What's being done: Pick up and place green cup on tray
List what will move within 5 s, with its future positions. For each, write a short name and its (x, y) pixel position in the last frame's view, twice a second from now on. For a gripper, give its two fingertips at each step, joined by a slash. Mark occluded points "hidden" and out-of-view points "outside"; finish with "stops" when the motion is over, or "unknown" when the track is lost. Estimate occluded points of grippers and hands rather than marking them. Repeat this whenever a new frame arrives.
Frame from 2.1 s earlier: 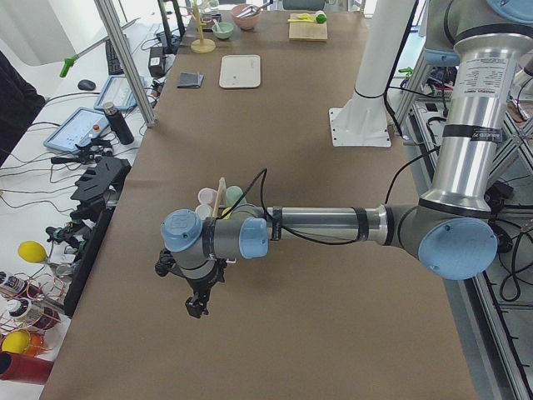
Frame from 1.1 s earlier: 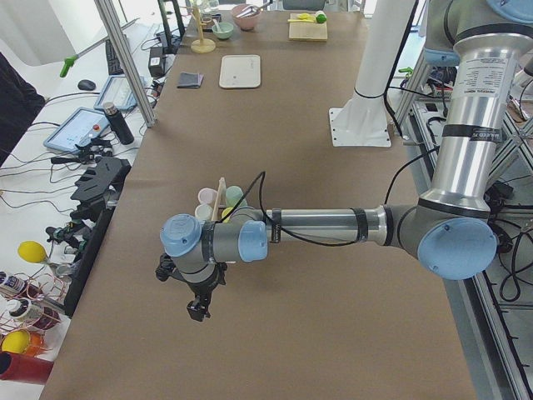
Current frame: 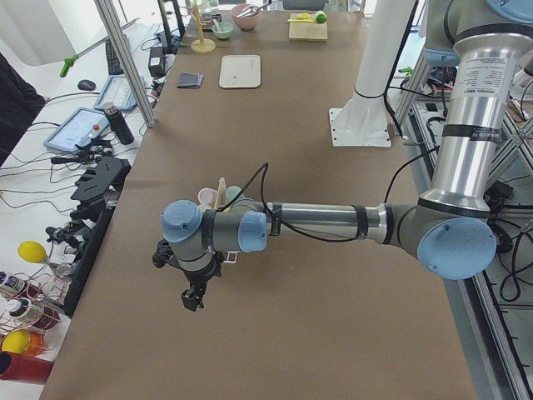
robot's left gripper: (201, 305)/(218, 277) (199, 291)/(219, 265) (219, 251)/(242, 234) (238, 197)/(265, 192) (235, 165)/(262, 172) (241, 159)/(265, 171) (245, 173)/(267, 188) (254, 183)/(272, 202) (265, 177)/(279, 200) (271, 181)/(281, 205) (275, 189)/(284, 212)
robot's right gripper: (271, 3)/outside (270, 7)/outside (251, 25)/(254, 18) (239, 46)/(240, 40) (241, 51)/(242, 45) (242, 53)/(242, 48) (242, 56)/(242, 52) (242, 58)/(243, 54) stops

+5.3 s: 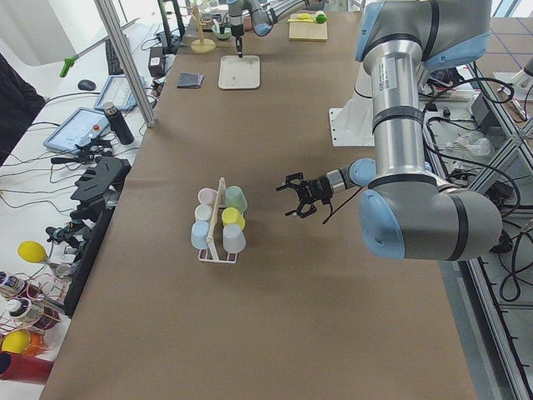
cream tray: (239, 72) (235, 84) (232, 96) (237, 110) (242, 123) (244, 124) stops
robot's left gripper: (276, 191)/(284, 214) (274, 191)/(281, 213) (265, 192)/(272, 214) (257, 192)/(264, 214) (254, 189)/(260, 211) (249, 186)/(254, 207) (244, 186)/(249, 206) (243, 188)/(248, 207) (241, 188)/(246, 208) stops
robot's right gripper: (242, 57)/(242, 57) (238, 59)/(238, 59) (235, 76)/(235, 76) (238, 94)/(238, 94) (244, 103)/(244, 102) (247, 106)/(247, 105) (249, 106)/(249, 105) (249, 106)/(249, 105) (241, 95)/(243, 89) (232, 63)/(234, 58) (236, 33)/(235, 26)

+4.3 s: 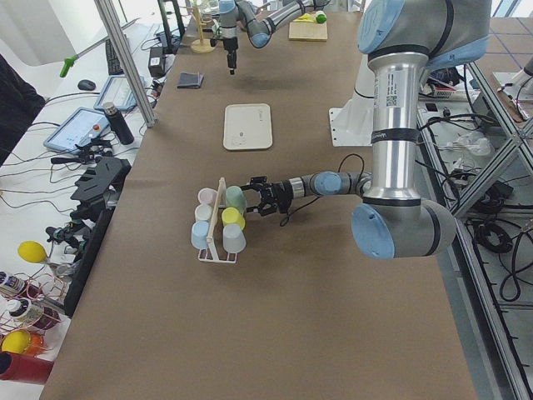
robot's left gripper: (240, 190)/(245, 209) (239, 189)/(245, 209) (237, 191)/(243, 210) (235, 192)/(241, 212) (234, 192)/(240, 211) (233, 192)/(239, 209) (233, 194)/(237, 208) (232, 192)/(237, 205) (232, 191)/(236, 205) stops
robot's right gripper: (234, 76)/(236, 70) (233, 44)/(233, 38) (244, 15)/(242, 9) outside outside outside (268, 2)/outside stops

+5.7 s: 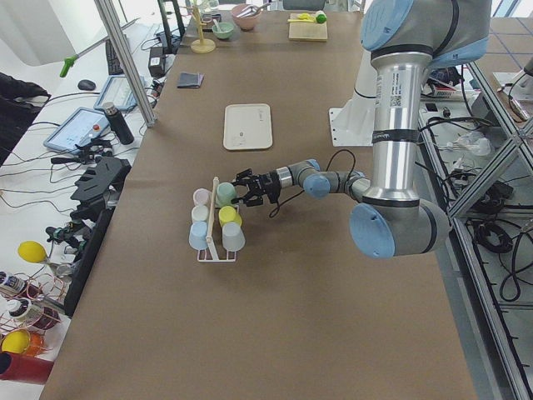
green cup: (227, 195) (225, 187) (224, 179) (224, 170) (227, 157) (232, 143) (244, 132) (250, 127) (254, 127) (256, 126) (251, 117)
robot's left gripper: (226, 187)/(231, 201) (225, 179)/(229, 193) (224, 171)/(228, 185) (226, 164)/(229, 178) (227, 150)/(231, 166) (231, 131)/(234, 149) (243, 118)/(244, 135) (252, 126)/(257, 139) (257, 135)/(265, 139) (253, 124)/(262, 125) (248, 104)/(257, 104)

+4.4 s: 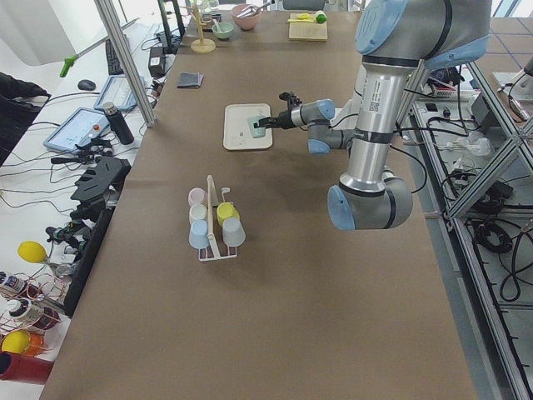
green cup: (257, 127) (252, 118) (247, 109) (244, 106) (244, 108) (244, 110) (243, 112) (240, 114) (241, 116) (243, 118) (246, 121)
robot's left gripper: (255, 126)/(263, 127) (249, 106)/(258, 105) (242, 108)/(252, 106) (241, 111)/(250, 105) (243, 114)/(252, 106) (243, 116)/(252, 108) (240, 119)/(249, 112) (237, 120)/(246, 113) (238, 120)/(247, 113) (239, 121)/(248, 114) (239, 121)/(251, 111)

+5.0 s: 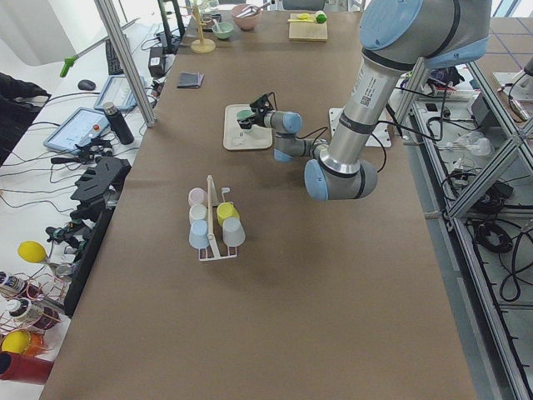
robot's left gripper: (239, 121)/(251, 111) (240, 116)/(253, 106) (238, 106)/(252, 96) (233, 89)/(246, 80) (232, 77)/(246, 69) (227, 96)/(241, 86) (217, 130)/(231, 118) (188, 164)/(205, 152) (174, 221)/(190, 203) (186, 266)/(198, 241) (206, 299)/(211, 268)

